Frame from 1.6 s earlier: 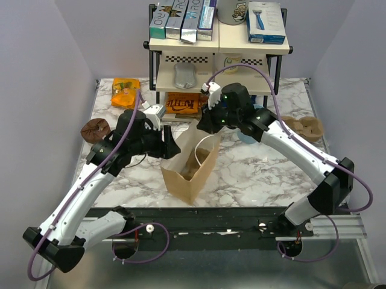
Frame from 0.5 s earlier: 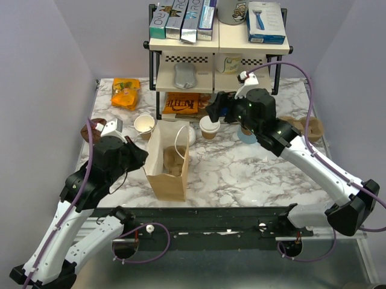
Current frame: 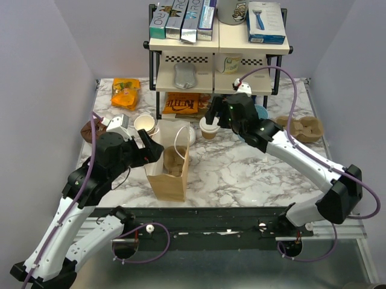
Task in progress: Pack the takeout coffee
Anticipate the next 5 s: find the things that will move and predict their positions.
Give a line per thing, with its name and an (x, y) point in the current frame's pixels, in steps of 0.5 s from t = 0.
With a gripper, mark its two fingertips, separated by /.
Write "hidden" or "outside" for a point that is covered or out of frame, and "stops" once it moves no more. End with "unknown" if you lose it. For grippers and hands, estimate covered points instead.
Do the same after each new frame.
coffee cup with white lid: (209, 128) (209, 128) (209, 128) (209, 128) (209, 128) (209, 128) (210, 128) (212, 128) (216, 131) (218, 137) (224, 145)
robot's right gripper: (206, 114)/(226, 116) (206, 117)/(221, 120) (215, 117)/(225, 119) (215, 123)/(222, 124) (215, 125)/(220, 126) (217, 125)/(219, 125) (218, 124)/(219, 124) (220, 122)/(221, 122) (223, 126)/(224, 126) (224, 133)/(225, 133) (233, 143)/(234, 143)

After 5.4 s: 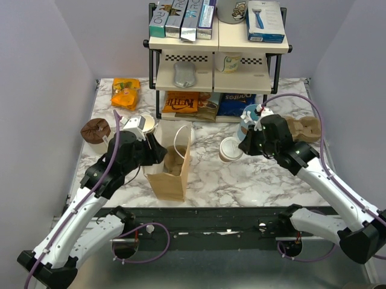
brown paper bag: (169, 161) (180, 163) (203, 161) (203, 161) (203, 161) (202, 161) (207, 152) (201, 149) stops
coffee cup with white lid: (230, 150) (239, 152) (249, 151) (250, 148) (250, 147) (253, 147) (257, 140) (262, 132) (253, 123) (236, 112) (209, 114)
brown pulp cup carrier: (173, 164) (185, 166) (200, 164) (200, 164) (200, 164) (200, 164) (205, 158) (203, 158) stops
robot's left gripper: (156, 150)/(167, 150) (168, 150)/(168, 150) (178, 150)/(196, 142) (173, 135)/(195, 142) (186, 98)/(201, 114) (195, 121)/(200, 127) (187, 125)/(187, 125) (174, 131)/(174, 131) (167, 141)/(184, 131) (153, 134)/(171, 125) (148, 136)/(167, 128)
robot's right gripper: (240, 145)/(242, 145) (250, 149)/(251, 149) (259, 149)/(260, 149) (261, 143)/(263, 143) (262, 145)/(263, 144) (264, 145)/(265, 145) (270, 136)/(272, 136) (274, 131)/(275, 131) (275, 124)/(277, 124) (257, 107)/(258, 107) (219, 109)/(220, 108)

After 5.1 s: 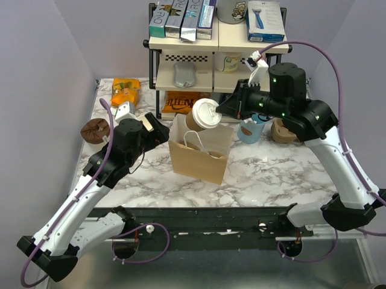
brown paper bag: (200, 149) (200, 149) (200, 149) (200, 149) (207, 149) (210, 148) (212, 147) (216, 148) stops
coffee cup with white lid: (203, 115) (200, 118) (201, 126) (207, 128) (217, 129) (217, 130) (213, 133) (209, 137) (206, 143) (205, 147) hidden
brown pulp cup carrier: (200, 159) (200, 159) (200, 159) (200, 159) (207, 159) (209, 158) hidden hidden hidden hidden hidden
robot's left gripper: (148, 136)/(167, 128) (151, 133)/(170, 126) (153, 132)/(169, 125) (159, 130)/(175, 124) (161, 131)/(176, 125) (173, 131)/(187, 128) (176, 131)/(190, 131) (188, 138)/(201, 140) (189, 141)/(202, 144) stops
robot's right gripper: (217, 109)/(218, 109) (211, 114)/(212, 114) (211, 123)/(212, 123) (217, 124)/(218, 124) (228, 127)/(229, 127) (227, 127)/(228, 127) (222, 130)/(223, 130) (218, 132)/(219, 132) (213, 139)/(214, 139) (210, 144)/(212, 144) (209, 147)/(210, 147)

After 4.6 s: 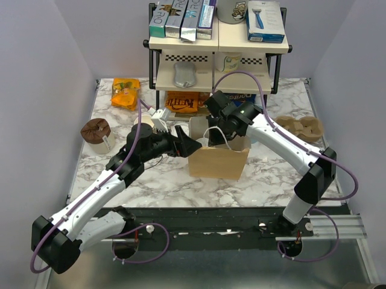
robot's left gripper: (187, 142)/(201, 144) (187, 142)/(201, 145) (187, 142)/(201, 145) (187, 143)/(201, 145) (188, 143)/(201, 145) (188, 143)/(201, 145) (188, 144)/(202, 147) (188, 145)/(202, 147) (188, 146)/(202, 148) (187, 147)/(201, 149) (176, 138)/(192, 141)
robot's right gripper: (210, 145)/(211, 145) (209, 148)/(210, 148) (209, 150)/(211, 149) (209, 151)/(211, 151) (208, 150)/(210, 150) (208, 149)/(209, 149) (206, 149)/(211, 149) (207, 148)/(215, 148) (211, 138)/(220, 139) (217, 119)/(228, 119) (272, 100)/(295, 105)

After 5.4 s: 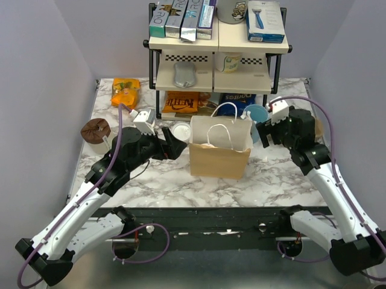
white wrapped straw: (248, 120) (248, 120) (248, 120) (248, 120) (254, 114) (269, 100) (279, 91) (266, 109) (252, 127) hidden hidden
robot's left gripper: (168, 141)/(185, 143) (161, 144)/(180, 144) (158, 146)/(178, 145) (159, 146)/(178, 145) (158, 146)/(177, 145) (158, 145)/(177, 144) (160, 144)/(179, 144) (160, 145)/(179, 145) (161, 144)/(180, 145) (161, 145)/(180, 145) (157, 147)/(176, 146)
robot's right gripper: (261, 132)/(280, 121) (254, 130)/(262, 117) (254, 125)/(257, 119) (255, 121)/(255, 121) (260, 117)/(260, 117) (289, 93)/(289, 93) (294, 94)/(294, 94) (281, 124)/(281, 124) (267, 119)/(267, 119) (249, 127)/(263, 115) (271, 114)/(295, 116)

